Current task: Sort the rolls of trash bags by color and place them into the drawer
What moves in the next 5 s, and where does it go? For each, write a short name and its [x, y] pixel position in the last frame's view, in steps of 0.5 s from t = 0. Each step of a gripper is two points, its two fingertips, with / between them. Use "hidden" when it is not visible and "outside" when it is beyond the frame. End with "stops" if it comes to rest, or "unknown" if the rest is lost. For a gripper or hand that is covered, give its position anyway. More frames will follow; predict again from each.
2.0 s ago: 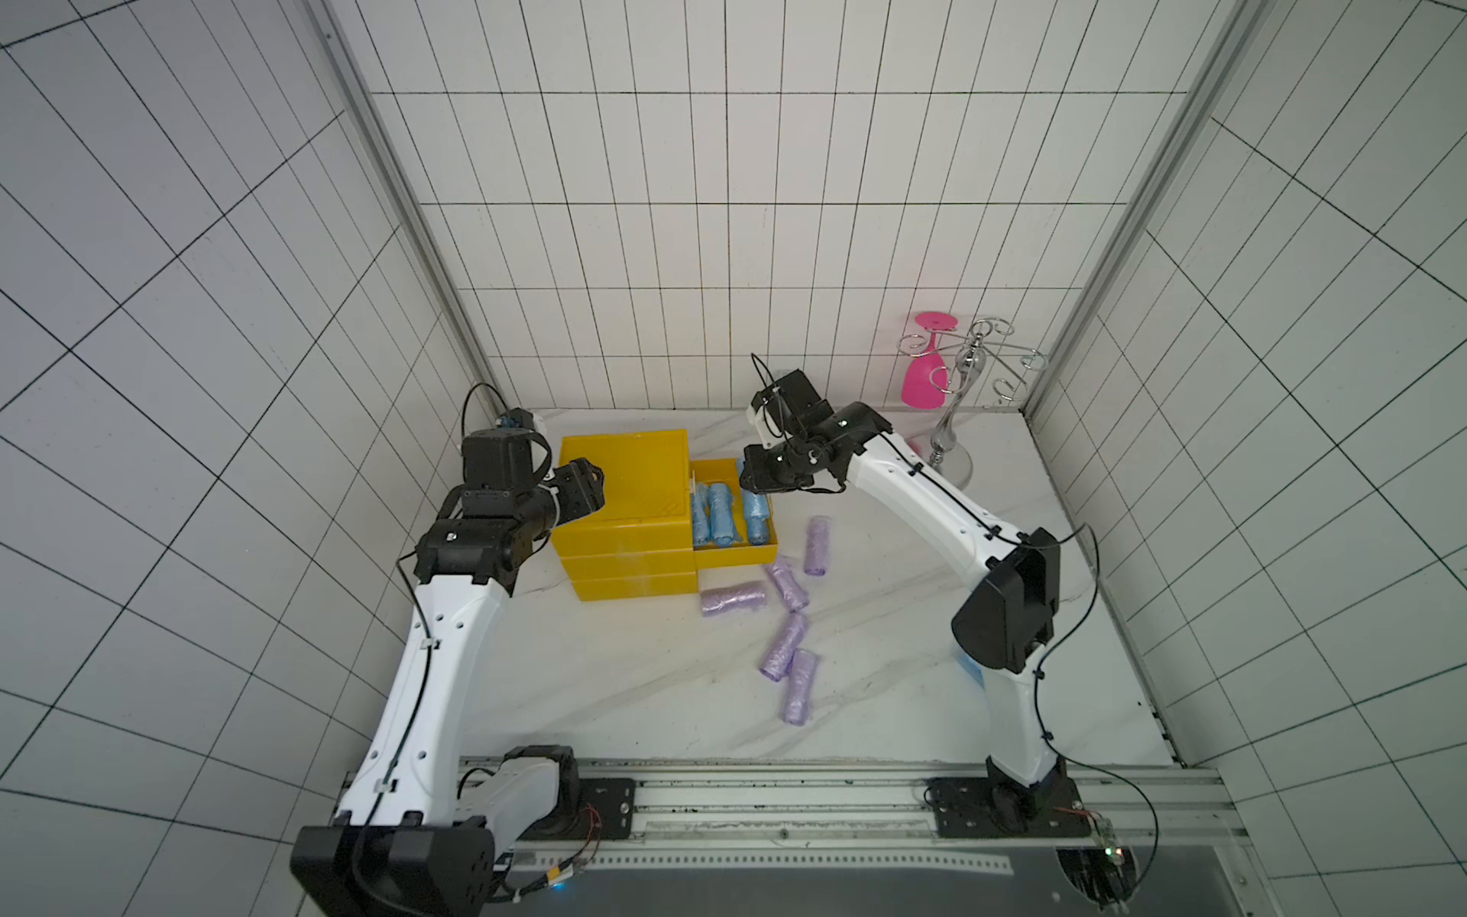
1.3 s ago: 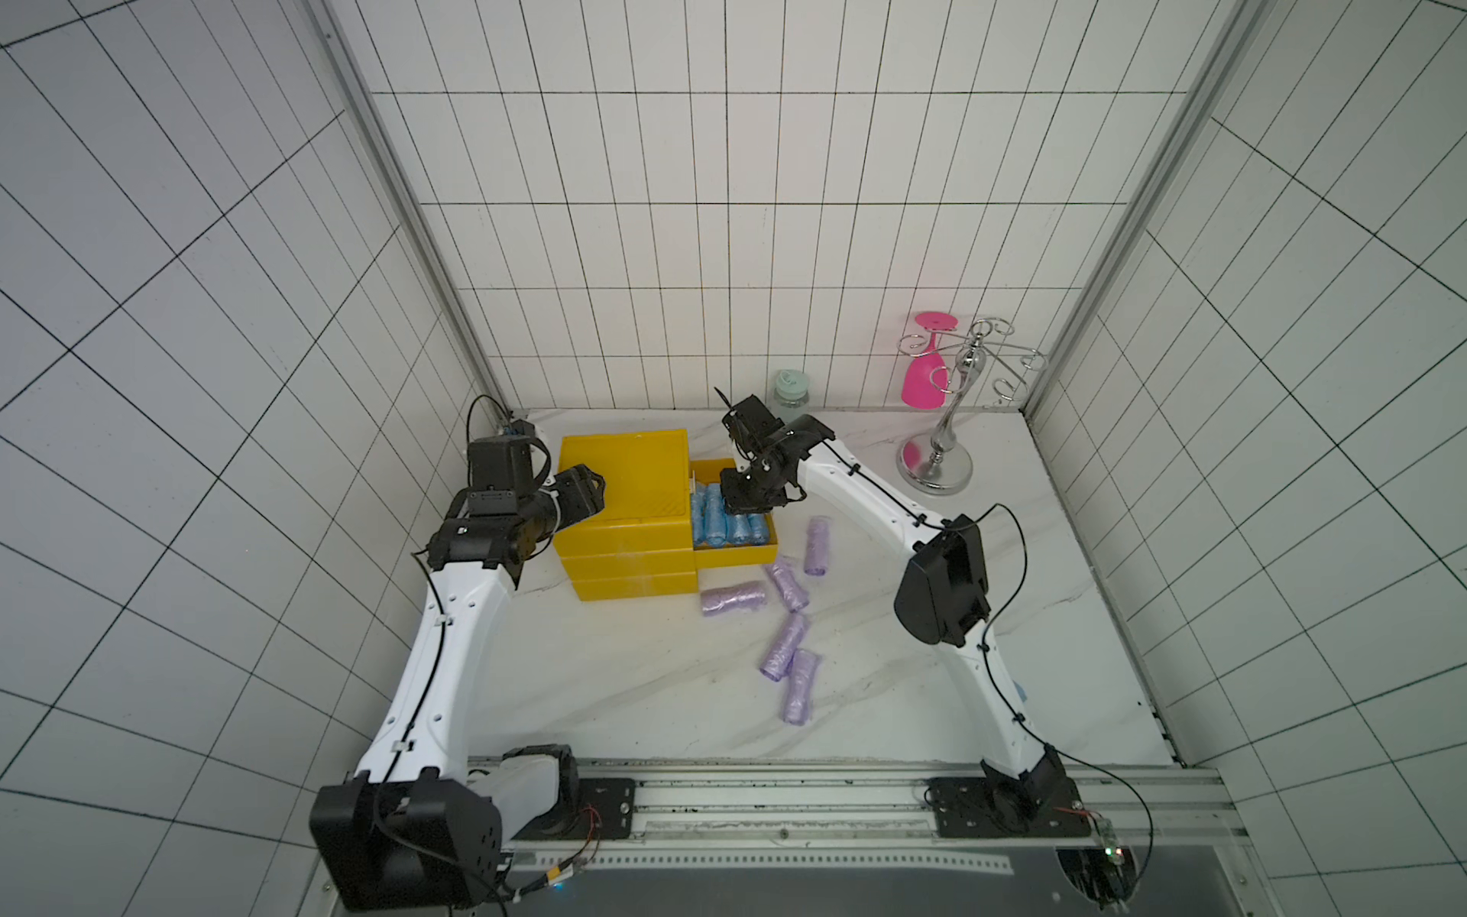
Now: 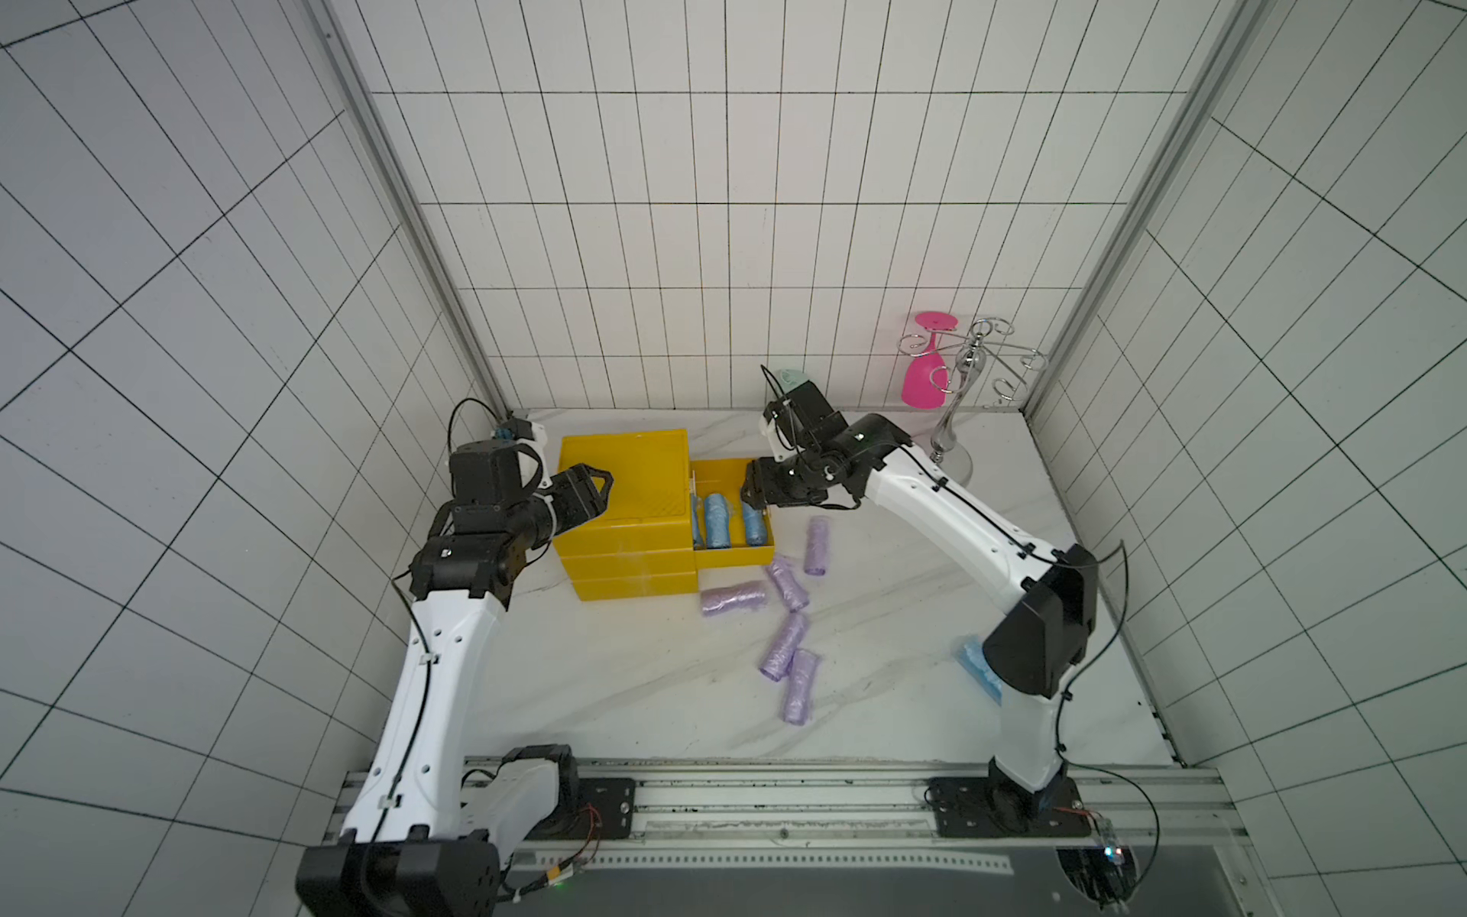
blue trash bag roll: [990, 674] [990, 674] [990, 674] [990, 674] [990, 674] [992, 673] [991, 658] [929, 597] [847, 509] [795, 481] [763, 499]
robot's left gripper: [578, 493]/[610, 478] [659, 539]/[689, 530] [671, 534]/[700, 526] [675, 536]/[703, 527] [675, 537]/[703, 529] [674, 540]/[702, 532] [674, 540]/[702, 532] [665, 541]/[694, 533] [595, 508]/[624, 493] [561, 496]/[589, 477] [556, 495]/[585, 476]
robot's right gripper: [746, 494]/[779, 492] [900, 563]/[939, 576] [955, 612]/[993, 642] [979, 632]/[997, 679] [983, 638]/[993, 685] [976, 642]/[984, 686] [972, 650]/[976, 666] [918, 606]/[924, 615] [839, 523]/[848, 526] [743, 491]/[752, 492] [730, 521]/[739, 522]

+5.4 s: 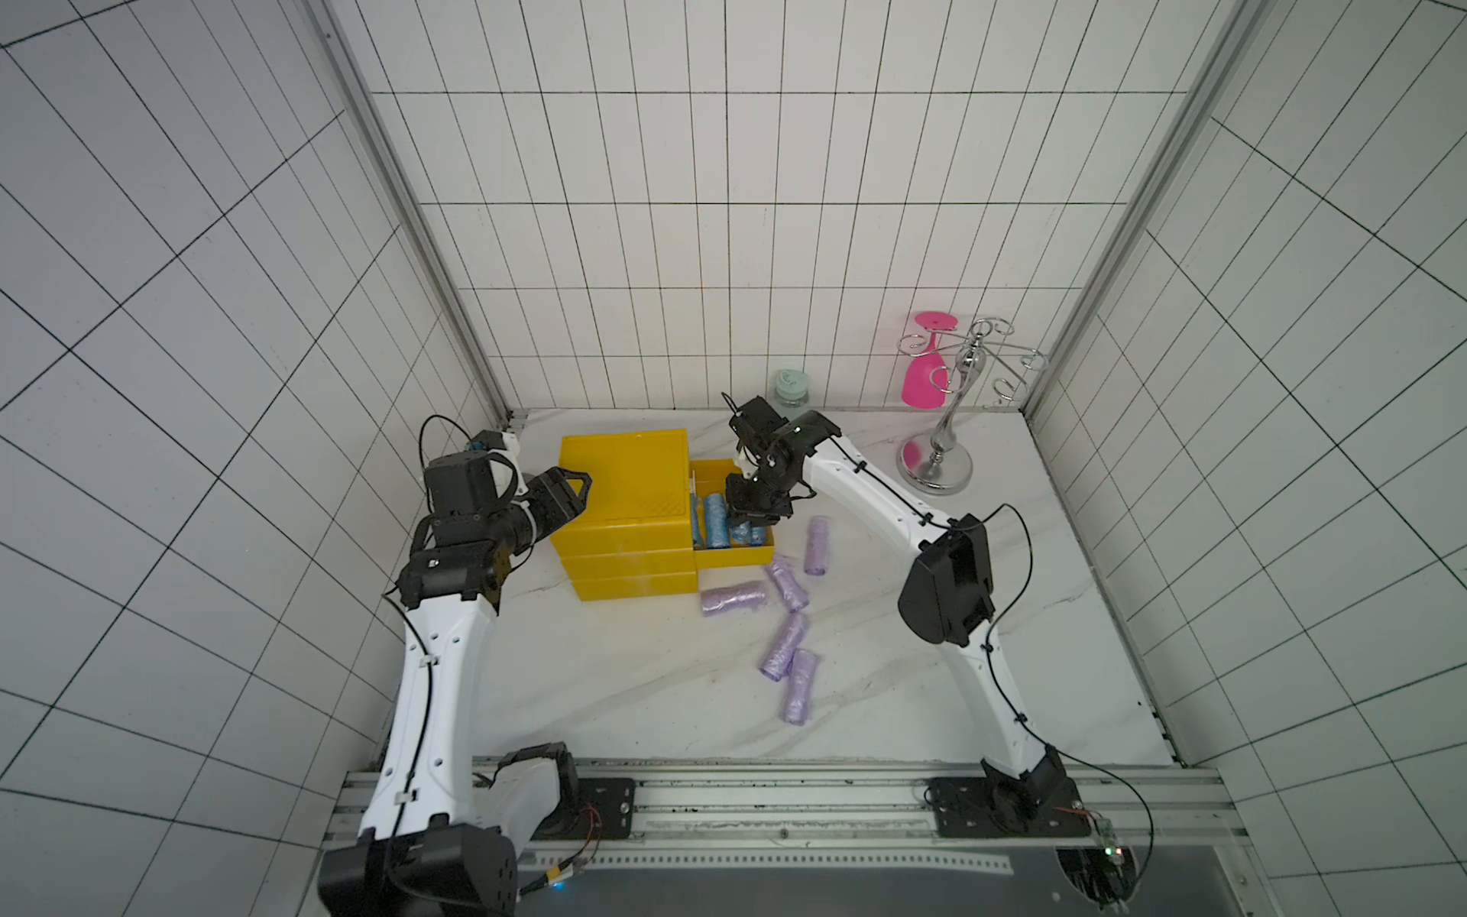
upper yellow drawer: [727, 511] [727, 511] [727, 511] [727, 511] [723, 511] [687, 512] [649, 514] stops
lower yellow drawer: hidden hidden hidden hidden hidden hidden [646, 534] [646, 534] [646, 534] [646, 534] [678, 533]
blue trash bag roll: [754, 514] [754, 514] [754, 514] [754, 514] [752, 514] [719, 516] hidden hidden hidden hidden hidden
robot's left gripper: [559, 498]/[587, 478] [558, 498]/[586, 478] [541, 485]/[569, 463] [537, 491]/[565, 469] [547, 499]/[573, 477] [556, 496]/[583, 475] [557, 495]/[583, 474] [555, 495]/[582, 474] [581, 478]/[609, 459] [590, 487]/[618, 469] [590, 485]/[618, 467]
robot's right gripper: [728, 524]/[743, 525] [727, 494]/[753, 494] [804, 476]/[813, 477] [793, 511]/[801, 512] [771, 513]/[779, 514] [743, 511]/[752, 512] [704, 518]/[713, 519] [703, 522]/[715, 523] [700, 521]/[717, 525] [695, 529]/[712, 534] [698, 527]/[706, 530]

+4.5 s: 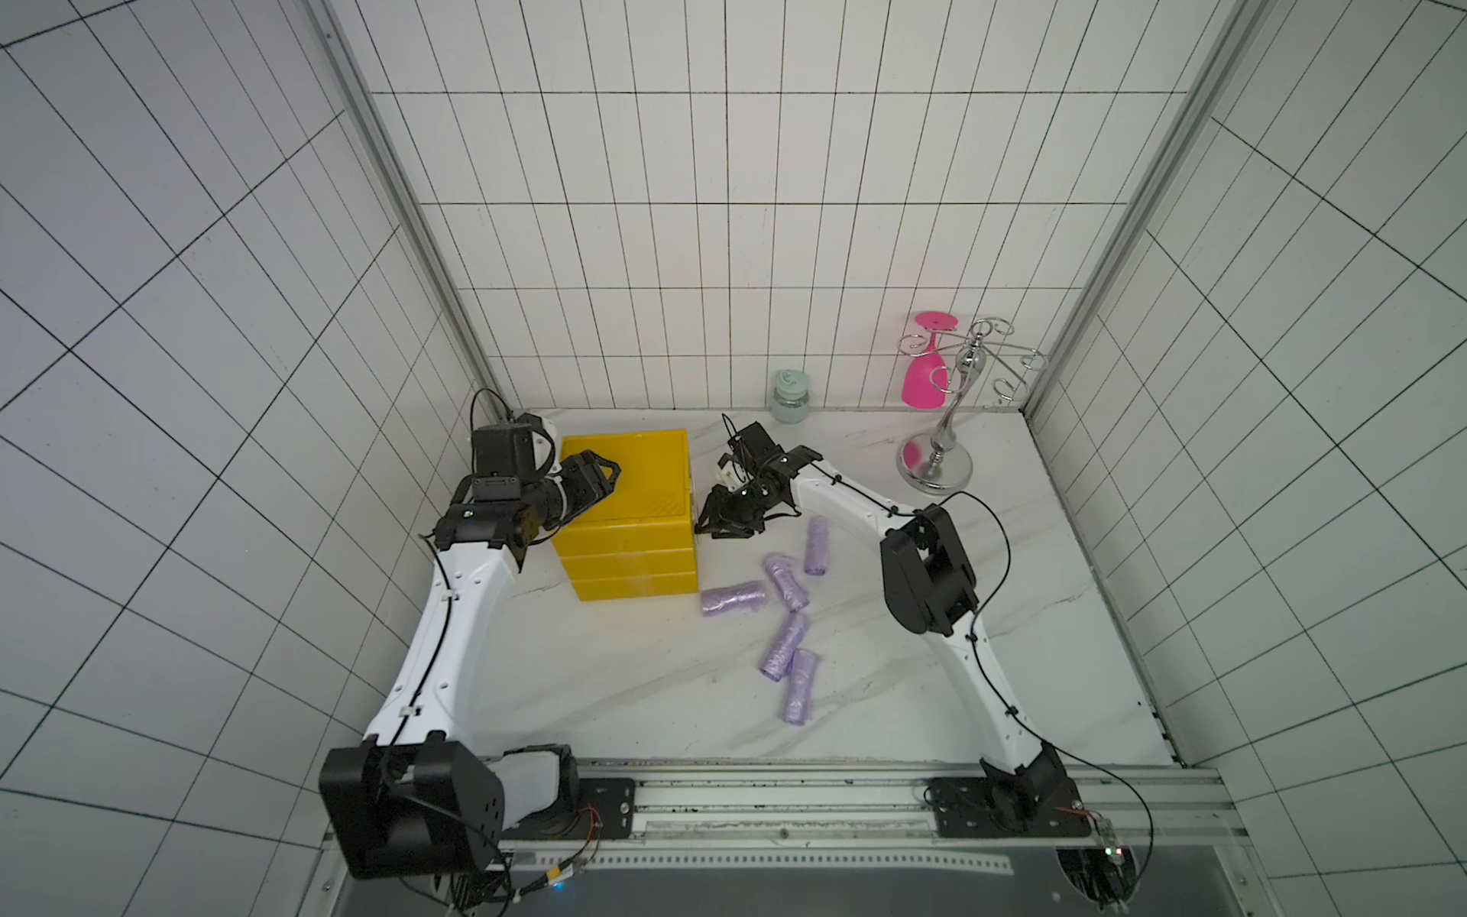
lower yellow drawer: [646, 534] [678, 533] [710, 532] [734, 531] stops
purple trash bag roll: [816, 546] [816, 546] [816, 546] [819, 546] [825, 546] [827, 546] [832, 546] [839, 527] [749, 504] [727, 541] [731, 539]
robot's left gripper: [590, 487]/[618, 469] [590, 485]/[618, 467] [590, 484]/[617, 466] [589, 484]/[617, 466] [588, 483]/[615, 464] [582, 505]/[611, 487] [586, 556]/[616, 538] [585, 532]/[615, 514] [587, 495]/[616, 477] stops
robot's right gripper: [695, 529]/[712, 534] [698, 527]/[706, 530] [742, 523]/[743, 523] [793, 518]/[794, 518] [794, 501]/[811, 506] [817, 531]/[841, 532] [820, 550]/[836, 550] [830, 529]/[840, 529] [742, 505]/[751, 505] [715, 537]/[734, 540] [726, 501]/[747, 504]

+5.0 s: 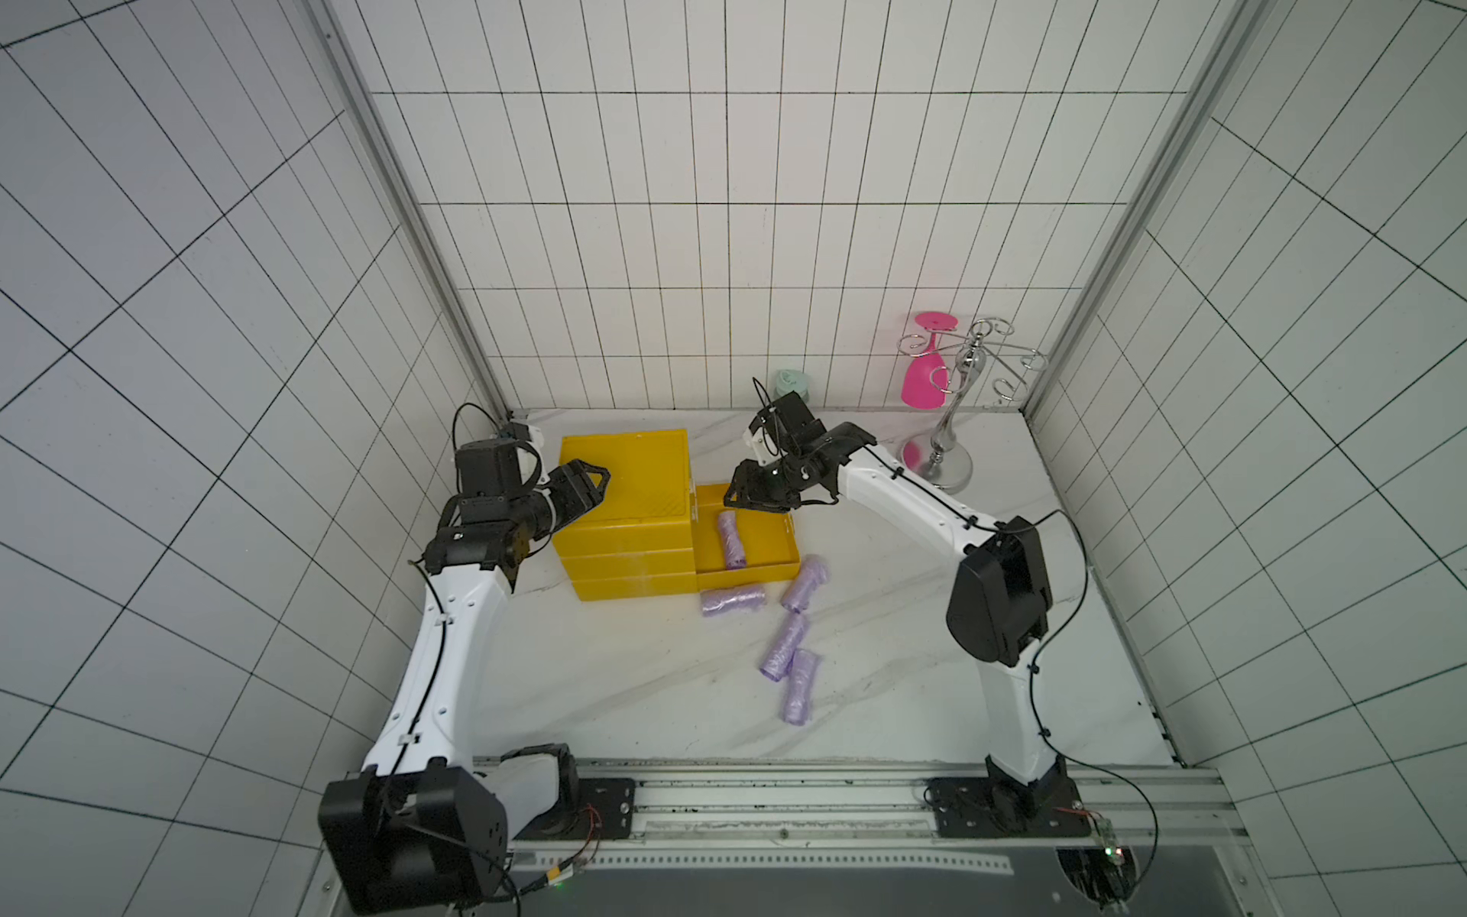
purple trash bag roll: [800, 685] [800, 685] [800, 685] [803, 685] [812, 664] [788, 575] [757, 527] [748, 537] stops
robot's right gripper: [726, 501]/[747, 504] [789, 575]/[808, 577] [804, 666]/[829, 670] [789, 684]/[809, 687] [814, 669]/[825, 670] [779, 564]/[788, 564] [748, 527]/[756, 526] [736, 537]/[747, 536] [729, 526]/[752, 524] [764, 517]/[787, 516] [778, 612]/[801, 613]

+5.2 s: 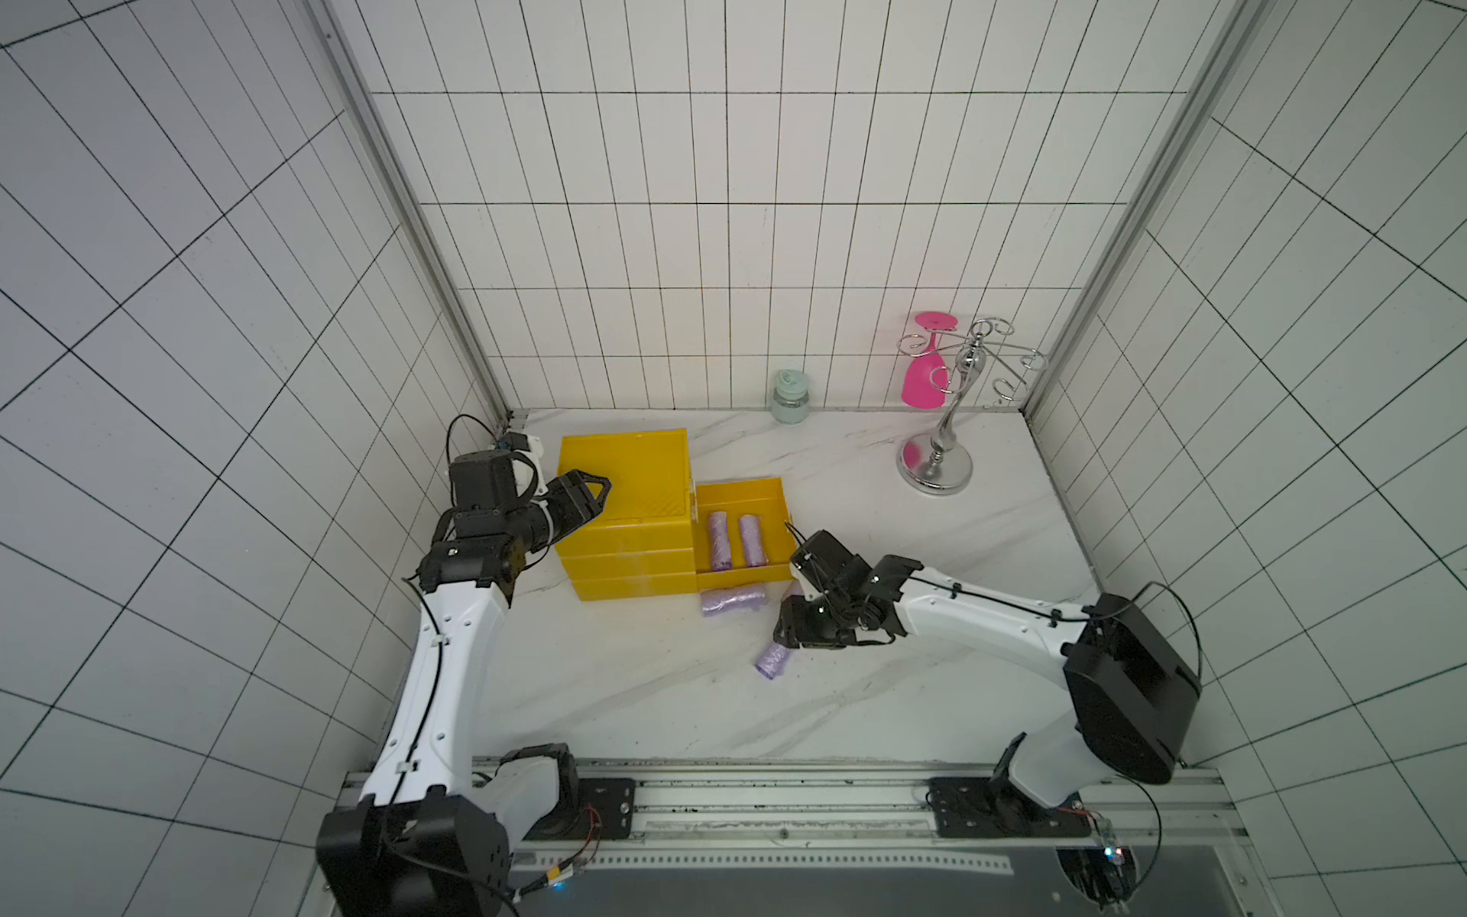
purple trash bag roll: [782, 644] [782, 645] [795, 635] [784, 546] [779, 541] stops
robot's right gripper: [775, 637]/[801, 638] [770, 646]/[794, 648] [785, 642]/[795, 642] [778, 549]/[787, 548] [762, 527]/[770, 526] [756, 529]/[776, 527] [757, 500]/[779, 498] [800, 514]/[822, 515] [806, 582]/[827, 588] [793, 581]/[812, 589] [803, 587]/[813, 591]

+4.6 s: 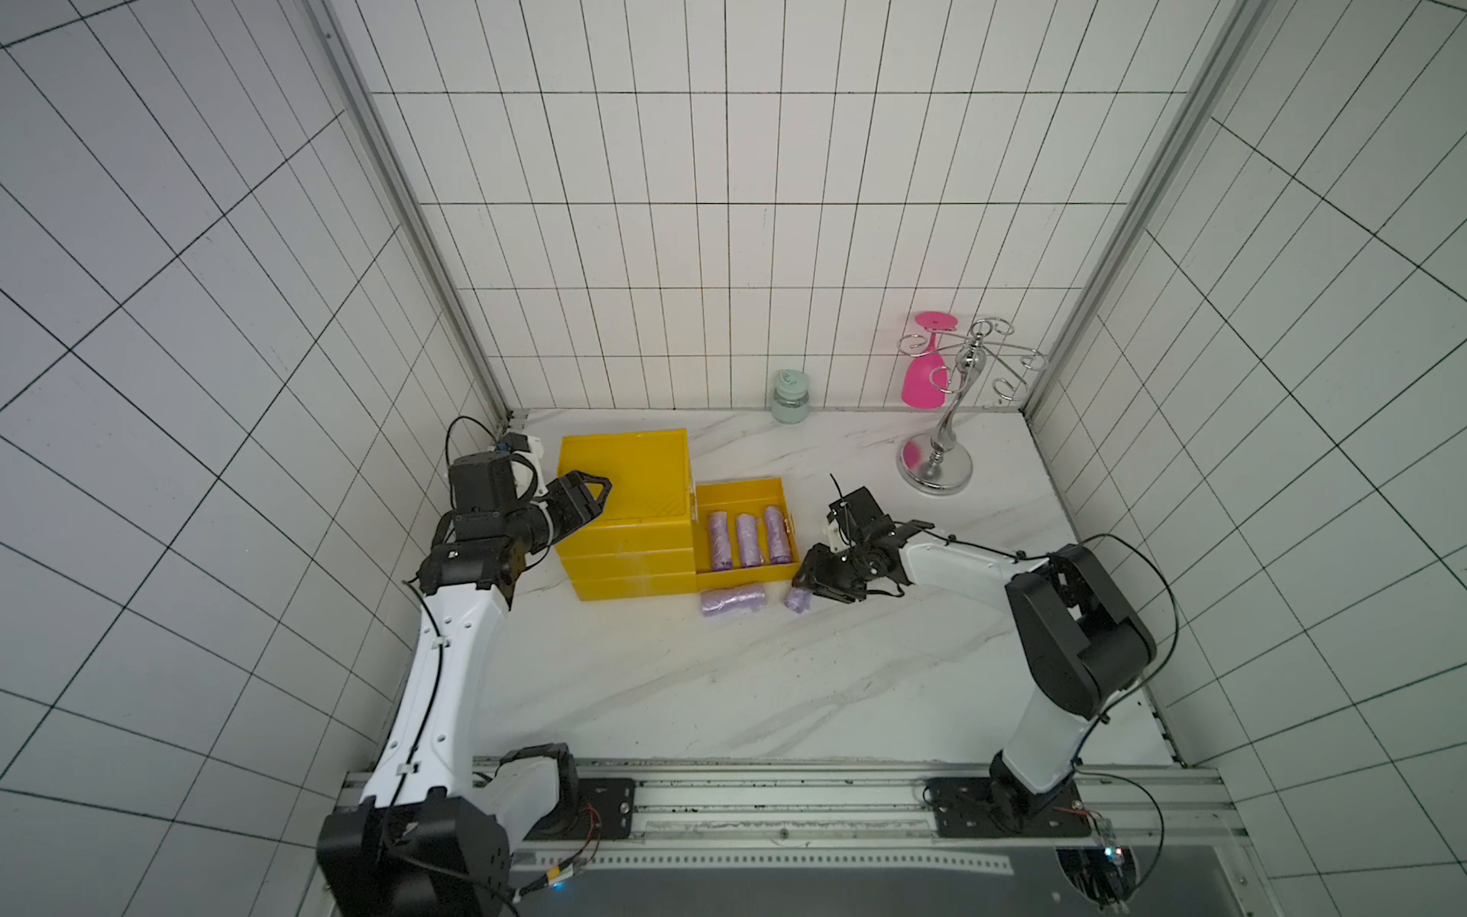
purple trash bag roll: [807, 582] [826, 577] [820, 526] [786, 514] [767, 527] stops
purple trash bag roll: [733, 598] [733, 598] [733, 598] [733, 598] [733, 598] [733, 598] [733, 598] [733, 598] [728, 602] [715, 610] [704, 617]
robot's right gripper: [794, 583]/[813, 591] [809, 586]/[819, 590] [818, 532]/[827, 533] [772, 518]/[780, 518] [760, 538]/[771, 537] [755, 523]/[775, 523] [759, 534]/[781, 534] [745, 592]/[769, 592] [740, 596]/[766, 595] [708, 636]/[734, 630] [718, 643]/[741, 634]

